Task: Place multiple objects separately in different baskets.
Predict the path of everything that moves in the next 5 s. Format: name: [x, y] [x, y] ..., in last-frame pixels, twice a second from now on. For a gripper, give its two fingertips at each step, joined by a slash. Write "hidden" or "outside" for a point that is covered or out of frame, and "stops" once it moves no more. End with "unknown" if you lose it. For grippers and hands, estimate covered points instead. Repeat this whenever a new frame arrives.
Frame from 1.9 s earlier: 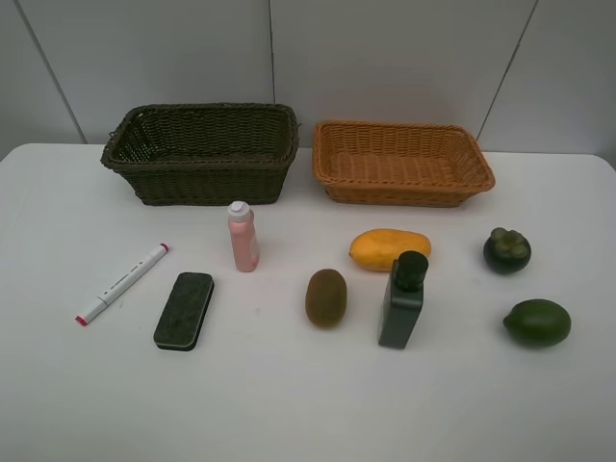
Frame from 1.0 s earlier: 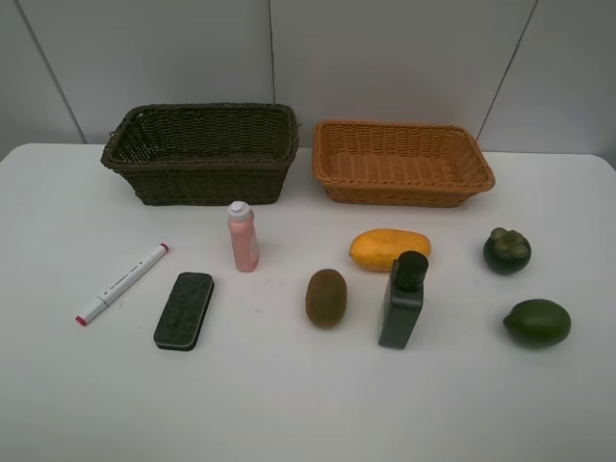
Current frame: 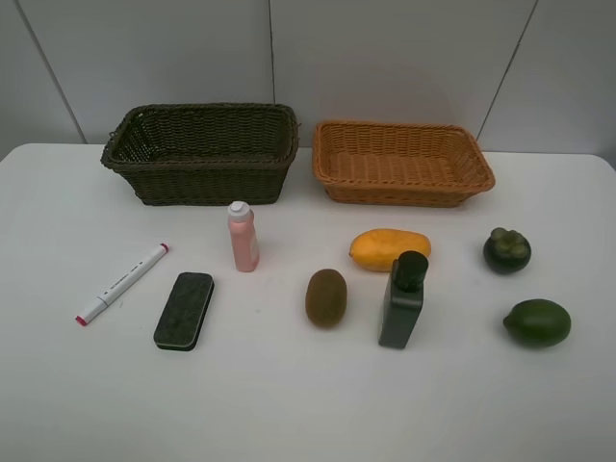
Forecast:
gripper: outside outside [555, 127]/[614, 117] [524, 172]/[593, 162] [484, 214]/[551, 204] [479, 225]/[542, 217] [474, 238]/[534, 231] [471, 251]/[529, 245] [469, 260]/[527, 252] [479, 263]/[521, 255] [480, 264]/[520, 255]

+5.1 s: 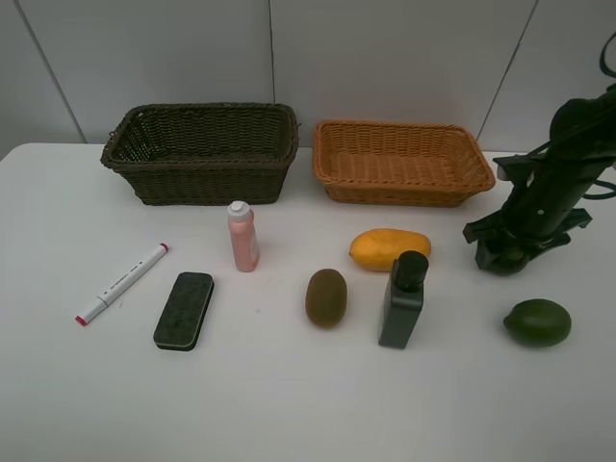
dark round mangosteen: [506, 252] [513, 233] [481, 173] [455, 133] [444, 142] [432, 151] [412, 153] [385, 148] stops
gripper: [480, 264]/[520, 255] [484, 244]/[526, 236] [456, 184]/[493, 177] [433, 143]/[467, 136] [424, 150]/[455, 143] [414, 158]/[444, 150] [409, 159]/[441, 151] [411, 153]/[449, 143] [424, 141]/[464, 131] [445, 189]/[471, 169] [500, 269]/[521, 245]

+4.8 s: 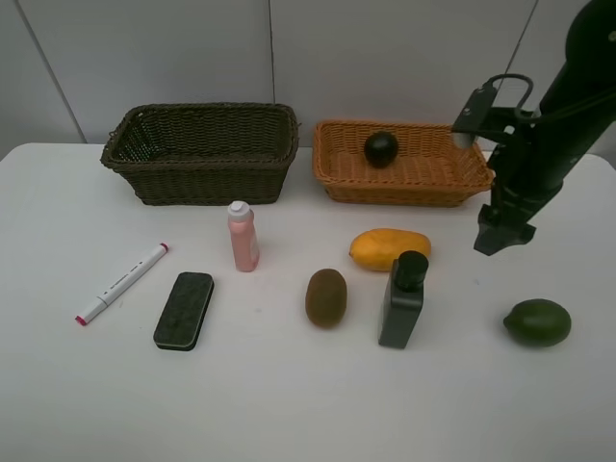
green lime: [537, 322] [537, 322] [537, 322] [537, 322] [537, 322] [537, 323] [536, 324] [535, 320] [531, 298] [527, 275] [501, 230]
gripper: [482, 251]/[510, 234] [537, 307]/[545, 270] [575, 346]/[561, 292] [564, 349]/[554, 300] [554, 354]/[547, 308] [550, 361]/[543, 311] [550, 353]/[543, 314] [548, 349]/[542, 310] [542, 327]/[538, 288] [535, 304]/[534, 265] [504, 257]/[507, 223]

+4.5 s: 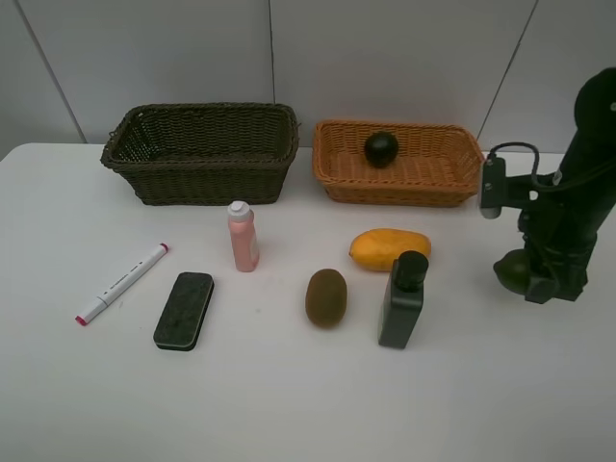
green lime: [526, 272] [500, 228] [473, 184] [447, 144] [432, 148] [430, 140] [423, 145] [418, 149] [417, 149] [417, 149] hidden
gripper: [534, 301]/[533, 263] [502, 256]/[506, 221] [470, 210]/[480, 180] [439, 168]/[453, 142] [424, 170]/[439, 146] [422, 165]/[438, 139] [419, 162]/[438, 136] [417, 160]/[438, 135] [416, 145]/[439, 123] [411, 141]/[435, 121] [400, 175]/[422, 153]

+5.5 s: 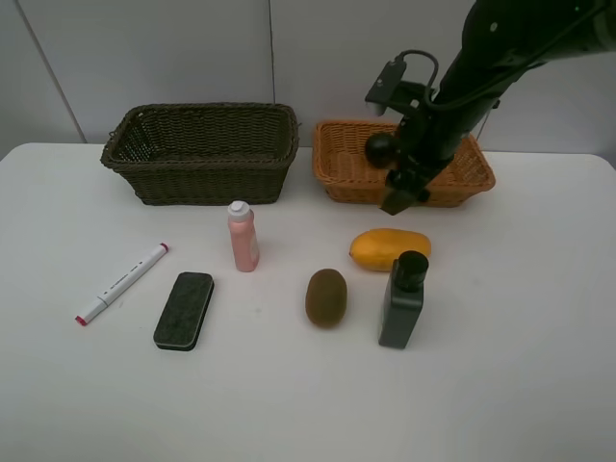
gripper: [388, 211]/[408, 186] [390, 250]/[408, 227] [378, 270]/[397, 240] [373, 271]/[392, 241] [380, 272]/[396, 241] [387, 268]/[399, 238] [389, 268]/[399, 237] [387, 269]/[398, 238] [388, 266]/[398, 236] stops

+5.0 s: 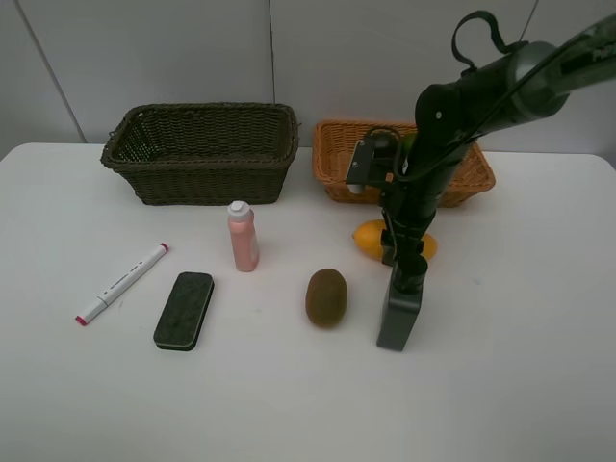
yellow mango: [395, 242] [400, 234] [405, 197] [415, 160] [422, 133] [420, 141] [416, 148] [411, 170] stops
gripper: [389, 264]/[398, 235] [395, 257]/[404, 227] [399, 222]/[409, 192] [410, 187]/[419, 157] [419, 162]/[426, 133] [419, 168]/[424, 140] [417, 169]/[423, 139] [414, 164]/[426, 133] [407, 142]/[429, 122] [406, 136]/[446, 122] [385, 171]/[450, 163]

